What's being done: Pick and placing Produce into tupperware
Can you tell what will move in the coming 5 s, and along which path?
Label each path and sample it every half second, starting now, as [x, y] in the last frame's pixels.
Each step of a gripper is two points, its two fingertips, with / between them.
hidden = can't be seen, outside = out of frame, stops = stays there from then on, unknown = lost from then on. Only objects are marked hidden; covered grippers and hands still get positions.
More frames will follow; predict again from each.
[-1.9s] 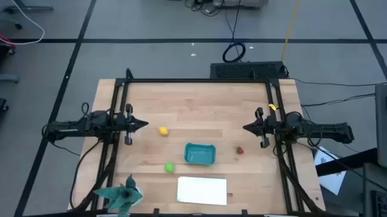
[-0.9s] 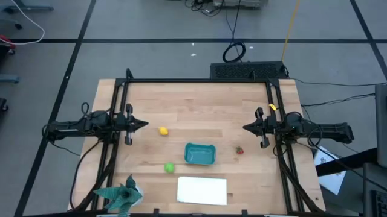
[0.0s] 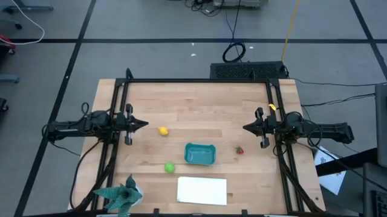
robot's right gripper: [243, 128]/[243, 128] [243, 128]/[243, 128] [243, 128]/[243, 128] [243, 128]/[243, 128] [243, 128]/[243, 128] [243, 127]/[243, 127] [240, 129]/[240, 129] [237, 127]/[237, 127] [235, 125]/[235, 125] [236, 125]/[236, 125] [238, 128]/[238, 128]

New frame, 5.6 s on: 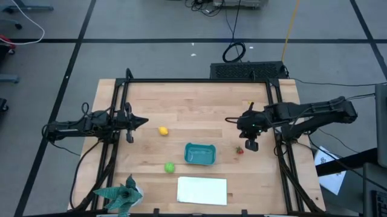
robot's right gripper: [240, 137]/[240, 137] [243, 139]/[243, 139] [243, 138]/[243, 138] [245, 139]/[245, 138] [245, 145]/[247, 136] [243, 150]/[245, 137] [242, 152]/[244, 140] [241, 155]/[242, 143] [239, 156]/[241, 145] [239, 155]/[240, 143] [238, 154]/[239, 142]

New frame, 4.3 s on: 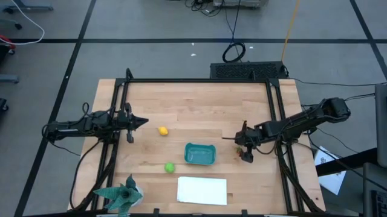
robot's right gripper: [239, 155]/[241, 143] [238, 154]/[239, 142] [238, 155]/[239, 143] [239, 154]/[239, 144] [237, 155]/[237, 149] [238, 155]/[238, 147] [240, 156]/[240, 145] [240, 156]/[240, 144] [240, 154]/[240, 145] [239, 152]/[240, 147] [236, 156]/[236, 151]

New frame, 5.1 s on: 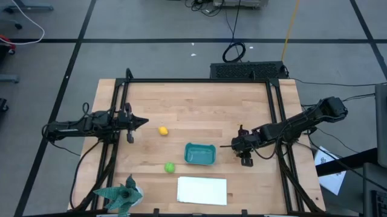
red strawberry: [237, 152] [238, 149] [237, 142] [235, 135] [233, 132] [226, 133] [219, 133] [211, 135] [205, 140] [205, 147] [205, 149]
robot's right gripper: [236, 156]/[236, 150] [238, 151]/[237, 145] [237, 145]/[237, 139] [236, 139]/[236, 134] [237, 136]/[238, 130] [232, 137]/[232, 132] [221, 139]/[221, 134] [212, 137]/[212, 132] [207, 145]/[206, 140] [205, 151]/[204, 146] [205, 152]/[203, 146]

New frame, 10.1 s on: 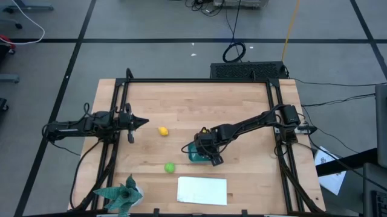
robot's right gripper: [207, 157]/[204, 149] [206, 150]/[203, 142] [204, 143]/[204, 143] [206, 143]/[206, 143] [207, 138]/[207, 138] [209, 129]/[209, 129] [221, 118]/[221, 118] [227, 120]/[227, 120] [230, 118]/[230, 118] [236, 120]/[236, 120] [236, 122]/[236, 122]

